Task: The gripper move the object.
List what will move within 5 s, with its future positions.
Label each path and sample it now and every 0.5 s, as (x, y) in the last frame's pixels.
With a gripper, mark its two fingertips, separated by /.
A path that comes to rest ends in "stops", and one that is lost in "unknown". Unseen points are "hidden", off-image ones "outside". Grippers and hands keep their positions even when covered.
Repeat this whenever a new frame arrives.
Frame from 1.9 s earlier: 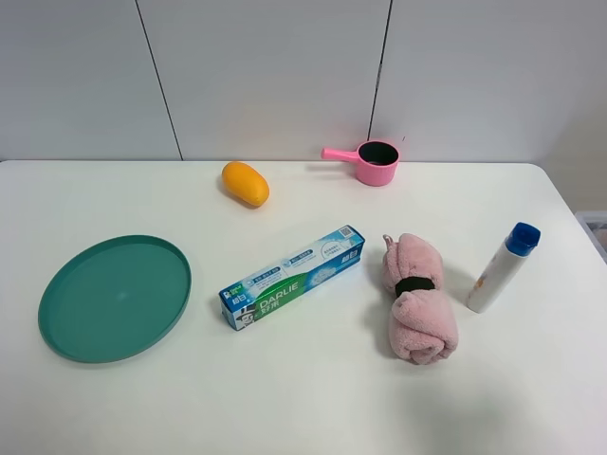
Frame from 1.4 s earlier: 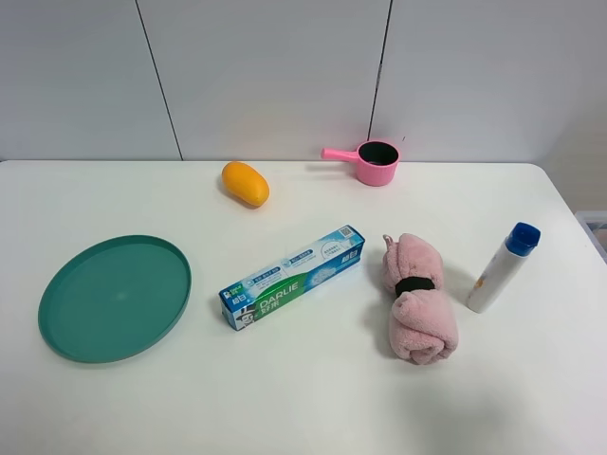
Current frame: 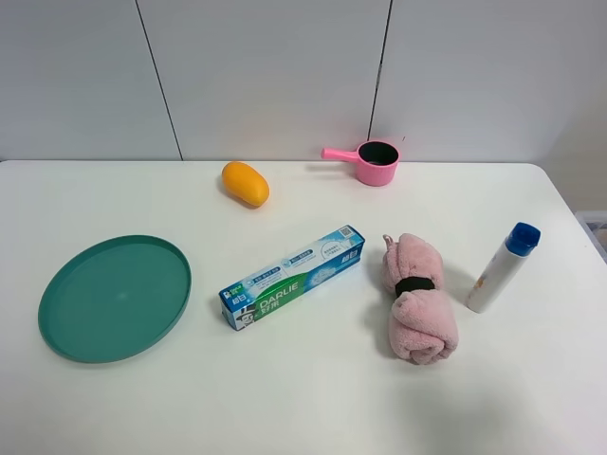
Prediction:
black robot gripper: outside outside outside (42, 162)/(42, 140) (208, 189)/(195, 152) (260, 236)/(258, 208) (292, 266)/(294, 242) (300, 279)/(303, 255) (304, 289)/(304, 265) (304, 297)/(302, 271) (306, 292)/(296, 267)

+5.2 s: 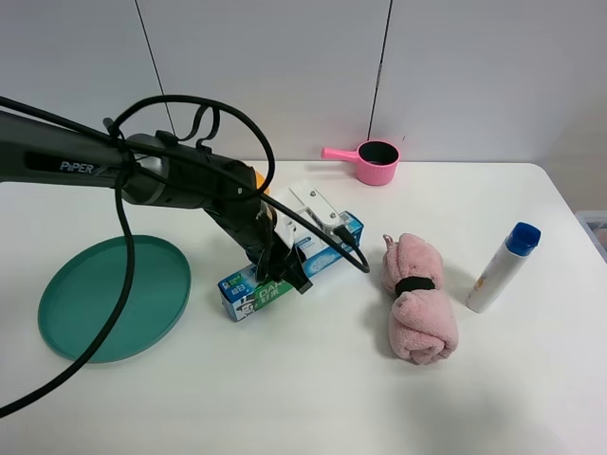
blue and green toothpaste box: (290, 266) (252, 230) (194, 193) (144, 167) (135, 165) (147, 175) (148, 182) (143, 192) stops
black robot gripper: (307, 289)/(293, 264) (252, 266)/(248, 231) (181, 232)/(184, 191) (127, 208)/(130, 167) (124, 207)/(123, 169) (145, 213)/(138, 180) (151, 217)/(140, 187) (148, 224)/(136, 198) (160, 210)/(153, 191) (165, 176)/(165, 155) (124, 108)/(120, 78)

